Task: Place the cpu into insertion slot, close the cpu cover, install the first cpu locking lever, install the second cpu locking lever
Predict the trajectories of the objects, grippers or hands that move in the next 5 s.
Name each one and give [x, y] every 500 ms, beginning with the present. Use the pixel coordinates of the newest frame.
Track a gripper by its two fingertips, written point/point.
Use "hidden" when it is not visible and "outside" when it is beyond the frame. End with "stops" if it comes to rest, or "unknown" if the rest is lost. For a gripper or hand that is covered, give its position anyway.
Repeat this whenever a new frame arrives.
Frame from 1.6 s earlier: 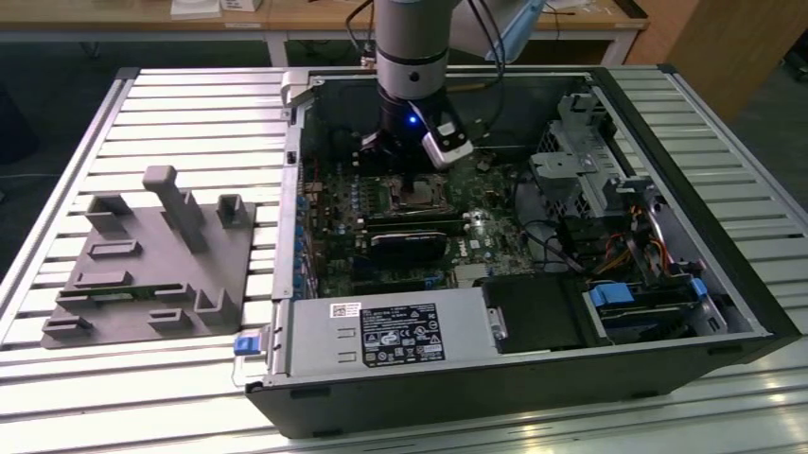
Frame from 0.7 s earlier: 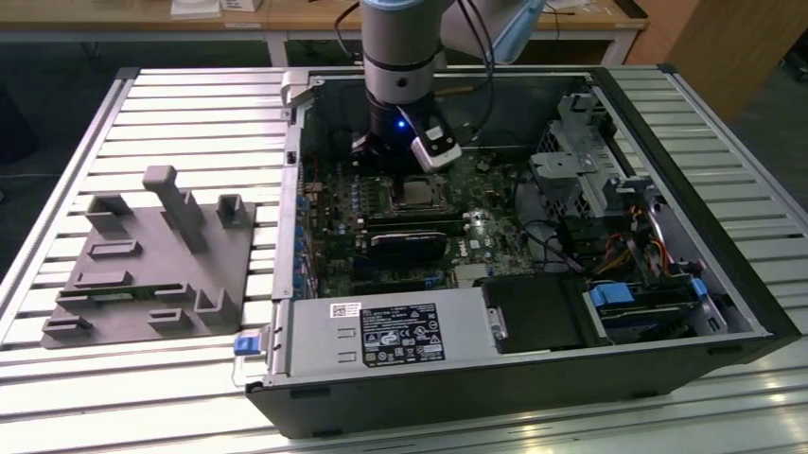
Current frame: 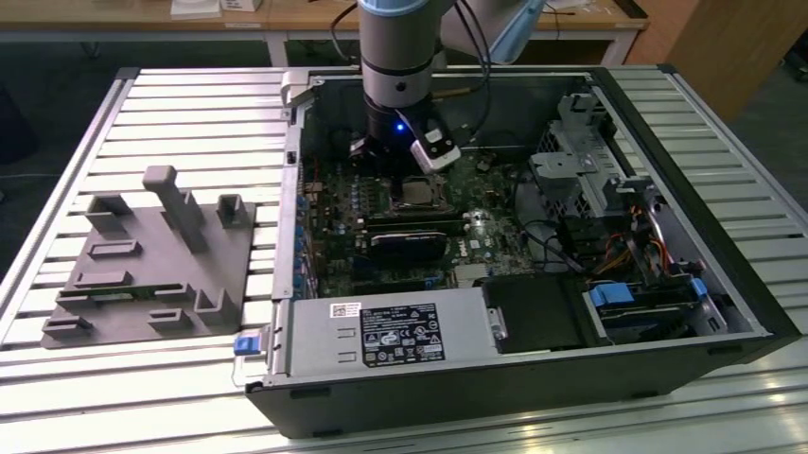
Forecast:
gripper: [399, 199]/[398, 199] [399, 199]/[398, 199] [399, 198]/[398, 198] [399, 197]/[398, 197] [403, 197]/[403, 197] [408, 197]/[407, 197] [411, 197]/[410, 197] stops

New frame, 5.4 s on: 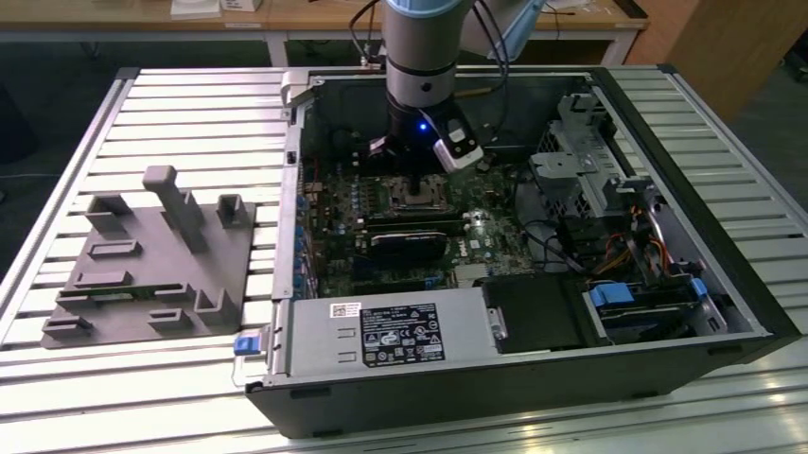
gripper: [415, 196]/[415, 196] [415, 196]/[415, 196] [411, 196]/[410, 196] [404, 196]/[403, 196] stops

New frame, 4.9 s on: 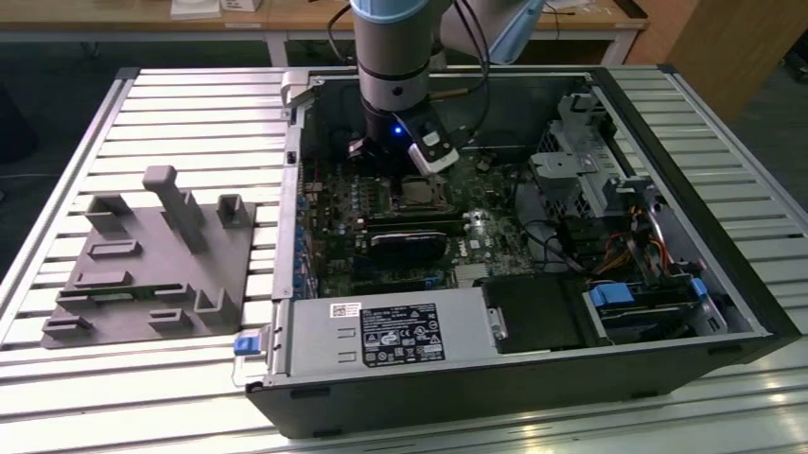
gripper: [398, 198]/[398, 198] [399, 197]/[398, 198] [401, 197]/[400, 197] [406, 197]/[406, 197] [411, 197]/[411, 197] [413, 197]/[412, 197] [418, 196]/[417, 196] [421, 195]/[421, 195] [421, 193]/[421, 193] [416, 193]/[416, 193] [408, 195]/[408, 195]

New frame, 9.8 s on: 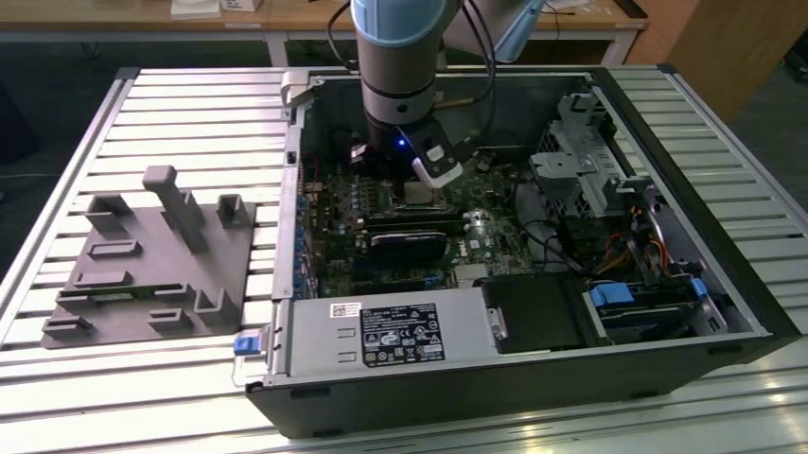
gripper: [401, 197]/[400, 197] [400, 199]/[400, 199] [400, 199]/[400, 199] [400, 199]/[400, 199] [402, 199]/[402, 199] [407, 200]/[406, 200] [412, 202]/[412, 202] [417, 203]/[417, 203] [419, 202]/[419, 202] stops

